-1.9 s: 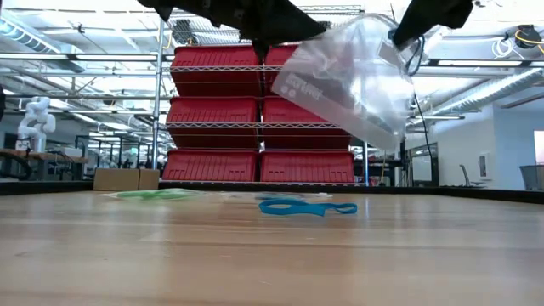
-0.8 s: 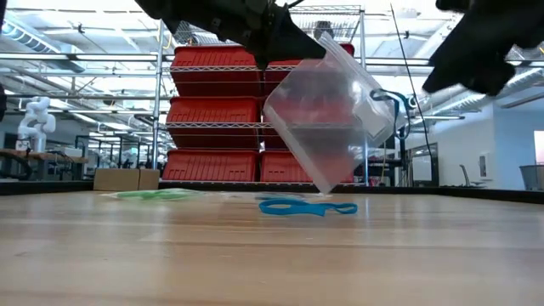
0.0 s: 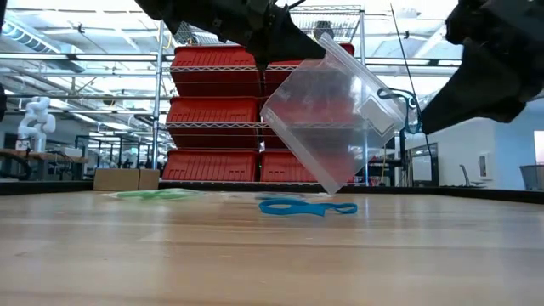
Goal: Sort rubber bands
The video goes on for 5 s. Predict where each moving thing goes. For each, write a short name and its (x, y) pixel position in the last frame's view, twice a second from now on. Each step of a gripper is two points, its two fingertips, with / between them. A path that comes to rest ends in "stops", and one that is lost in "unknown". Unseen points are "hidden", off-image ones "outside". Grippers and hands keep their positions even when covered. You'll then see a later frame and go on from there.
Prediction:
clear zip bag: (333, 113) (335, 112) (338, 115) (338, 117) (338, 120) (341, 117) (329, 114) (335, 115) (332, 113) (335, 109) (348, 105)
blue rubber band: (403, 107) (403, 106) (396, 58) (406, 39) (415, 20) (384, 39) (355, 53) (354, 53) (353, 58) (357, 59) (389, 62)
robot's left gripper: (323, 54)/(323, 54) (323, 55)/(323, 55) (320, 62)/(320, 62) (319, 65)/(319, 65) (318, 67)/(318, 67) (322, 57)/(322, 57) (324, 52)/(324, 52) (323, 54)/(323, 54) (324, 52)/(324, 52) (326, 47)/(326, 47) (326, 39)/(326, 39)
robot's right gripper: (417, 121)/(421, 130) (418, 126)/(418, 127) (414, 73)/(414, 73) (426, 24)/(426, 24) (432, 15)/(432, 15) (387, 47)/(387, 47) (357, 68)/(357, 68) (360, 40)/(360, 40) (355, 64)/(355, 64) (344, 73)/(344, 75) (389, 48)/(385, 60)

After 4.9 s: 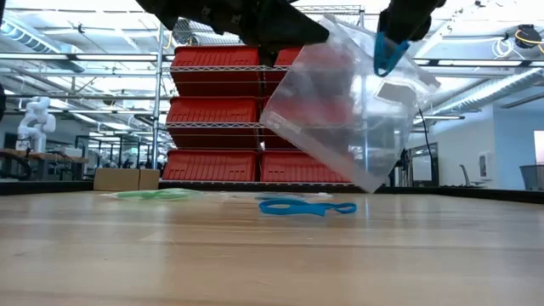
clear zip bag: (350, 102) (340, 115) (330, 126) (321, 129) (321, 129) (321, 129) (320, 129) (320, 129) (328, 124) (337, 118) (320, 114)
blue rubber band: (389, 54) (388, 93) (383, 126) (370, 141) (370, 141) (371, 140) (369, 141) (369, 142) (355, 114) (342, 86) (327, 83)
robot's left gripper: (327, 38)/(327, 38) (318, 61)/(318, 61) (317, 67)/(317, 67) (317, 68)/(317, 68) (317, 67)/(317, 67) (317, 67)/(317, 67) (317, 68)/(317, 68) (317, 67)/(317, 67) (316, 68)/(316, 68) (317, 67)/(317, 67) (316, 63)/(316, 63)
robot's right gripper: (385, 58)/(382, 68) (402, 23)/(397, 36) (410, 76)/(407, 90) (395, 133)/(401, 137) (374, 138)/(379, 140) (377, 140)/(378, 140) (377, 141)/(383, 143) (376, 147)/(376, 147) (350, 96)/(350, 96) (340, 76)/(340, 76) (334, 56)/(335, 67)

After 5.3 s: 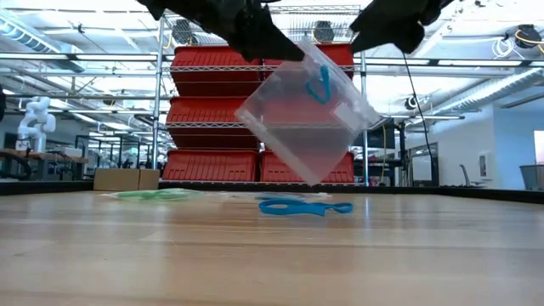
clear zip bag: (308, 111) (279, 113) (253, 102) (251, 108) (252, 110) (261, 109) (267, 108) (264, 112) (263, 114) (265, 111) (267, 109)
blue rubber band: (319, 85) (289, 90) (266, 82) (263, 92) (264, 95) (273, 94) (275, 92) (274, 97) (275, 103) (278, 100) (280, 98)
blue rubber band: (331, 207) (331, 207) (331, 206) (328, 184) (306, 79) (297, 53) (298, 56) (297, 55) (304, 39) (302, 44) (301, 50)
robot's left gripper: (302, 58)/(302, 58) (268, 70)/(268, 70) (239, 52)/(239, 52) (238, 56)/(238, 56) (238, 59)/(238, 59) (246, 56)/(246, 56) (251, 55)/(251, 55) (250, 60)/(250, 60) (250, 63)/(250, 63) (251, 60)/(251, 60) (252, 56)/(252, 56)
robot's right gripper: (349, 32)/(349, 51) (362, 92)/(363, 104) (337, 208)/(343, 203) (321, 177)/(321, 177) (305, 61)/(305, 61) (301, 41)/(301, 41) (296, 43)/(296, 43) (297, 37)/(297, 37) (302, 35)/(302, 35) (302, 38)/(302, 38) (302, 41)/(302, 41)

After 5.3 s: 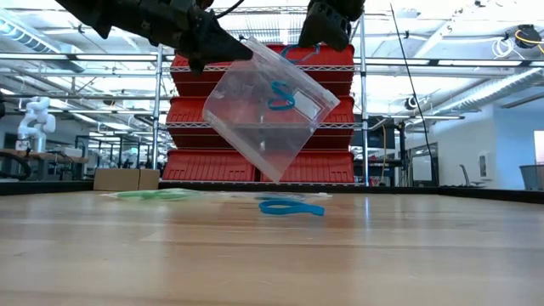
clear zip bag: (269, 107) (267, 107) (265, 107) (259, 105) (254, 104) (264, 109) (272, 103) (280, 95) (287, 86) (285, 89) (272, 90)
blue rubber band: (281, 96) (278, 99) (274, 102) (266, 110) (264, 131) (278, 141) (293, 130) (308, 115) (322, 99) (318, 109) (287, 124)
blue rubber band: (299, 54) (294, 59) (289, 64) (279, 74) (272, 81) (277, 85) (286, 90) (295, 95) (305, 99) (299, 108) (270, 119)
robot's left gripper: (252, 56)/(252, 56) (252, 56)/(252, 56) (252, 57)/(252, 57) (252, 56)/(252, 56) (254, 53)/(254, 53) (260, 57)/(260, 57) (263, 48)/(263, 48) (264, 43)/(264, 43) (264, 43)/(264, 43) (265, 34)/(265, 34) (255, 36)/(255, 36)
robot's right gripper: (301, 43)/(301, 43) (292, 54)/(292, 54) (284, 49)/(284, 49) (273, 67)/(273, 67) (259, 77)/(263, 76) (298, 21)/(301, 31) (354, 74)/(353, 86) (323, 106)/(327, 111) (332, 66)/(332, 66) (332, 61)/(332, 61) (360, 68)/(363, 77)

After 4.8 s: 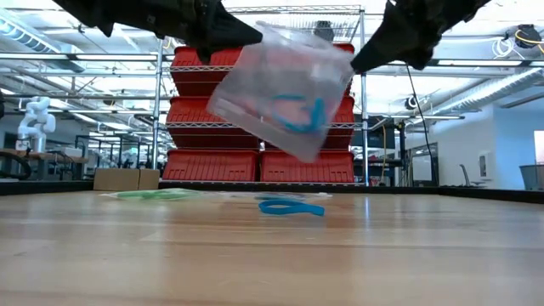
clear zip bag: (283, 90) (263, 92) (255, 96) (254, 97) (261, 75) (258, 83) (255, 97) (253, 100) (250, 100) (259, 96) (256, 102)
blue rubber band: (316, 115) (276, 126) (267, 130) (265, 133) (295, 101) (289, 113) (272, 133) (260, 139) (255, 140) (275, 138) (263, 143)
blue rubber band: (295, 113) (260, 120) (252, 125) (250, 127) (265, 98) (261, 106) (251, 126) (245, 135) (242, 135) (260, 130) (250, 137)
blue rubber band: (292, 207) (292, 207) (291, 207) (286, 207) (286, 118) (291, 60) (292, 39) (284, 49) (273, 61) (272, 45) (260, 98)
robot's left gripper: (262, 38)/(262, 38) (246, 42)/(246, 42) (244, 45)/(244, 45) (244, 43)/(244, 43) (243, 42)/(243, 42) (242, 45)/(242, 45) (243, 44)/(243, 44) (243, 43)/(243, 43) (243, 44)/(243, 44) (242, 45)/(242, 45) (239, 61)/(239, 61)
robot's right gripper: (351, 67)/(353, 71) (348, 100)/(352, 114) (288, 206)/(301, 199) (281, 229)/(290, 222) (280, 138)/(280, 138) (287, 17)/(287, 17) (284, 39)/(284, 39) (279, 41)/(279, 41) (261, 63)/(263, 64) (258, 48)/(271, 57) (333, 29)/(336, 35)

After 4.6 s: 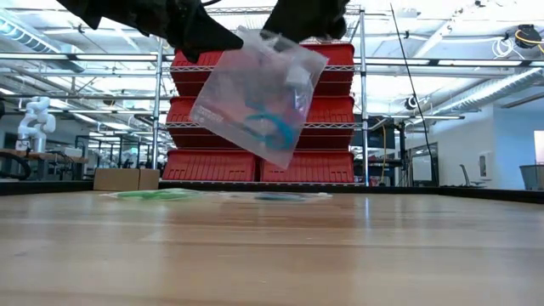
clear zip bag: (261, 95) (255, 104) (289, 118) (306, 145) (306, 153) (307, 198) (308, 209) (295, 206) (289, 204) (300, 205) (333, 208)
blue rubber band: (280, 138) (259, 145) (285, 167) (314, 191) (322, 198) (326, 207) (326, 209) (303, 207) (292, 206) (277, 202) (279, 206)
blue rubber band: (264, 129) (246, 139) (278, 161) (301, 184) (306, 191) (318, 205) (321, 208) (299, 207) (287, 206) (272, 203) (274, 206)
blue rubber band: (272, 42) (256, 112) (283, 146) (297, 177) (300, 187) (318, 204) (323, 208) (300, 207) (289, 206) (274, 202) (275, 204)
robot's left gripper: (242, 45)/(242, 45) (242, 57)/(242, 57) (275, 63)/(275, 63) (290, 97)/(290, 97) (287, 103)/(281, 98) (289, 101)/(278, 83) (257, 168)/(257, 168) (220, 209)/(219, 209) (275, 160)/(275, 159) (268, 188)/(268, 188) (249, 205)/(249, 205)
robot's right gripper: (262, 37)/(276, 48) (350, 39)/(351, 41) (369, 33)/(369, 33) (407, 39)/(407, 39) (400, 108)/(402, 115) (399, 105)/(401, 121) (426, 205)/(426, 206) (392, 208)/(392, 208) (376, 153)/(376, 153) (372, 217)/(372, 217) (414, 169)/(414, 169)

